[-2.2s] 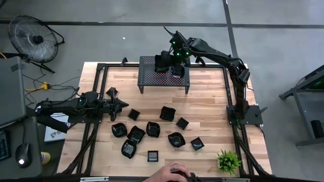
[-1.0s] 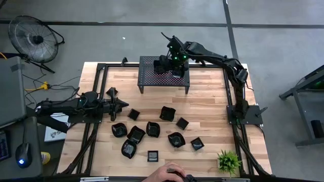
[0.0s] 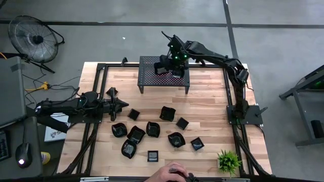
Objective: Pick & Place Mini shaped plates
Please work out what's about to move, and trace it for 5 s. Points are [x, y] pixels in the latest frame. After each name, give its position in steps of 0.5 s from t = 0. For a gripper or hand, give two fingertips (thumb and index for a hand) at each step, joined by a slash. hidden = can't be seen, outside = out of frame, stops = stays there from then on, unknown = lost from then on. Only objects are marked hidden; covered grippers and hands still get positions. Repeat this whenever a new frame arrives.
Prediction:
human hand: [185, 181]/[188, 176] [189, 181]/[194, 180] outside outside outside outside outside outside outside outside outside
robot's right gripper: [165, 69]/[167, 69] [167, 66]/[170, 66] [170, 71]/[172, 70] [174, 93]/[176, 91] [175, 112]/[176, 108] [172, 129]/[172, 125] [170, 123]/[171, 119] [169, 124]/[169, 121] [168, 122]/[168, 119] stops

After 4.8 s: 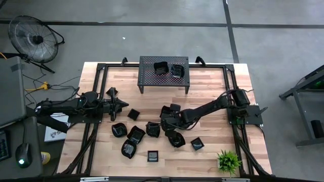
black curved mini plate: [168, 113] [168, 114] [168, 114] [168, 113] [168, 112] [171, 107] [175, 101] [171, 93] [167, 85] [163, 76] [160, 68]
robot's right gripper: [166, 121]/[166, 118] [166, 122]/[166, 119] [166, 121]/[166, 121] [167, 122]/[167, 122] [168, 119]/[168, 119] [170, 113]/[170, 113] [177, 108]/[177, 108] [179, 107]/[179, 107] [172, 93]/[172, 93] [165, 83]/[165, 83] [161, 74]/[161, 74]

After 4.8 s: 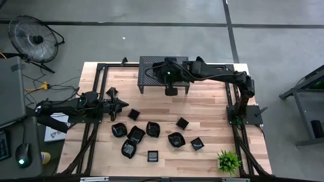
robot's right gripper: [162, 77]/[162, 77] [161, 71]/[161, 71] [162, 70]/[162, 70] [161, 71]/[161, 71] [162, 71]/[162, 71] [162, 71]/[162, 71] [162, 72]/[162, 71] [162, 72]/[162, 68] [165, 84]/[165, 80] [173, 107]/[173, 103] [176, 120]/[176, 116]

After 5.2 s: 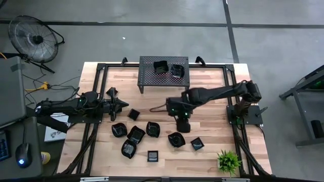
black curved mini plate: [177, 140] [177, 140] [177, 140] [177, 140] [177, 140] [177, 140] [176, 139] [176, 139] [174, 136] [172, 119] [172, 100]
robot's right gripper: [179, 125]/[179, 122] [186, 135]/[188, 133] [185, 145]/[185, 141] [182, 149]/[180, 145] [183, 150]/[182, 146] [183, 148]/[182, 144] [183, 146]/[182, 144] [183, 145]/[183, 145] [180, 145]/[180, 145] [175, 124]/[175, 124] [174, 109]/[174, 109]

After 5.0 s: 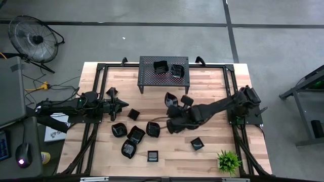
black curved mini plate: [172, 101] [177, 88] [178, 77] [178, 68] stops
robot's right gripper: [174, 109]/[174, 109] [180, 97]/[180, 97] [187, 81]/[187, 81] [182, 76]/[182, 76] [181, 73]/[181, 73] [180, 75]/[180, 75] [180, 76]/[180, 76] [179, 77]/[180, 75] [178, 80]/[180, 76] [175, 95]/[175, 91] [174, 117]/[174, 112]

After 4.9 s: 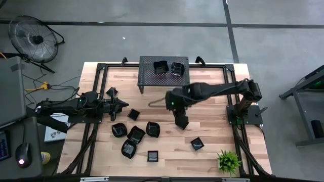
robot's right gripper: [174, 113]/[174, 109] [170, 134]/[169, 130] [163, 136]/[163, 132] [157, 140]/[157, 136] [153, 142]/[154, 138] [154, 140]/[154, 136] [154, 142]/[154, 135] [154, 139]/[155, 134] [155, 139]/[155, 134] [155, 140]/[155, 137] [155, 137]/[155, 137]

